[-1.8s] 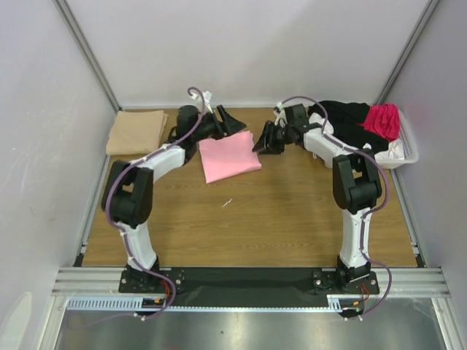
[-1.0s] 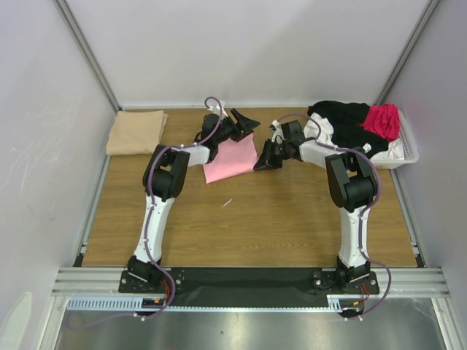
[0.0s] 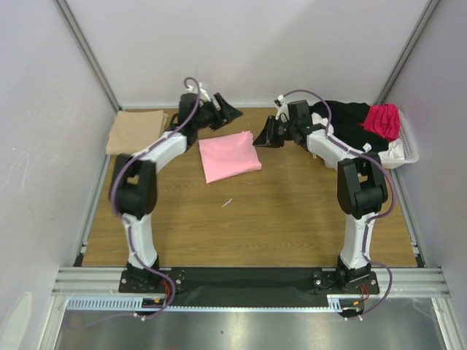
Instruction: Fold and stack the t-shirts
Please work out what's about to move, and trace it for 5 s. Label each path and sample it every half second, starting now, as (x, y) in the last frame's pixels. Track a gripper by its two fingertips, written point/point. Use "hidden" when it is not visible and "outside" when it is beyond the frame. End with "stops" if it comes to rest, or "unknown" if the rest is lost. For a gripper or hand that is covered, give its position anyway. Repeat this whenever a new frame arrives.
folded pink t-shirt: (230, 156) (230, 156) (230, 156) (230, 156) (231, 155) (227, 150) (197, 140) (167, 130) (152, 124) (150, 122) (148, 122)
robot's left gripper: (232, 121)/(242, 114) (211, 166)/(224, 160) (205, 175)/(220, 169) (203, 170)/(220, 163) (207, 163)/(221, 155) (210, 154)/(210, 154) (177, 134)/(177, 134) (145, 118)/(145, 118) (137, 113)/(137, 113) (142, 108)/(142, 108) (140, 98)/(140, 98)
robot's right gripper: (253, 145)/(255, 145) (253, 162)/(255, 162) (258, 167)/(260, 167) (254, 135)/(271, 139) (258, 135)/(276, 140) (272, 125)/(291, 130) (290, 127)/(311, 134) stops

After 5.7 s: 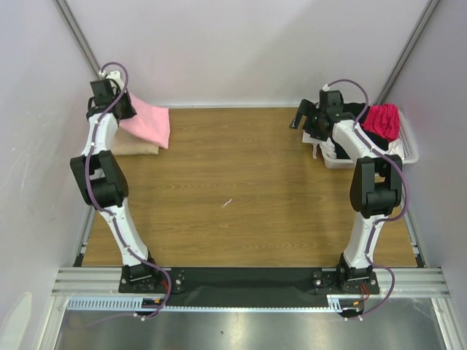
folded pink t-shirt: (144, 121) (142, 122) (138, 118) (135, 116) (133, 120) (131, 124) stops
robot's left gripper: (134, 111)/(134, 111) (126, 116)/(126, 116) (124, 110)/(124, 110) (118, 106)/(118, 106) (102, 120)/(121, 121) (131, 105)/(153, 106) (138, 112)/(155, 113) (141, 121)/(157, 122) (143, 123)/(156, 126) (144, 123)/(155, 126) (150, 125)/(150, 125)
robot's right gripper: (292, 126)/(311, 135) (290, 127)/(310, 136) (289, 128)/(307, 138) (287, 127)/(305, 136) (286, 127)/(304, 136) (283, 133)/(301, 142) stops

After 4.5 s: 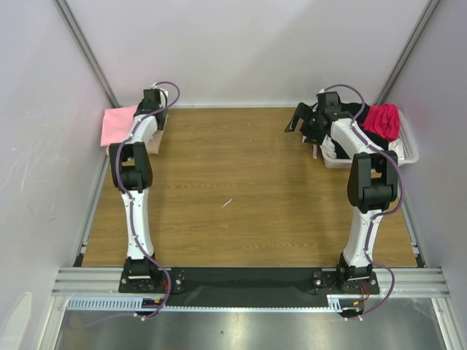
folded pink t-shirt: (129, 125) (129, 124) (130, 124) (133, 125) (137, 128) (139, 129) (140, 130) stops
robot's left gripper: (144, 123)/(156, 126) (150, 125)/(150, 125) (149, 122)/(149, 122) (151, 124)/(151, 124) (156, 126)/(156, 126) (153, 130)/(161, 133) (140, 121)/(159, 119) (141, 134)/(156, 126) (152, 142)/(167, 134) (137, 115)/(155, 106) (116, 129)/(130, 117)

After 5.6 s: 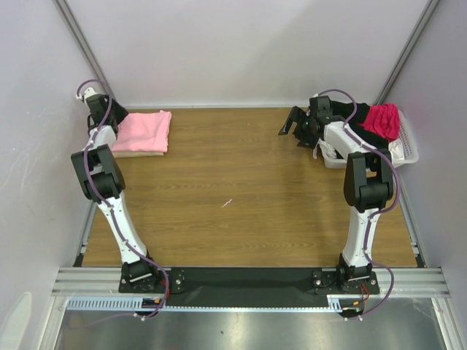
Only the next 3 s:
robot's left gripper: (118, 117)/(125, 110) (128, 110)/(129, 109) (132, 116)/(133, 114) (129, 115)/(131, 109) (125, 122)/(134, 108) (138, 118)/(157, 108) (135, 151)/(160, 145)
robot's right gripper: (280, 134)/(297, 144) (279, 134)/(297, 144) (279, 130)/(297, 141) (276, 130)/(294, 140) (276, 121)/(295, 129) (295, 116)/(316, 123) (307, 153)/(328, 158)

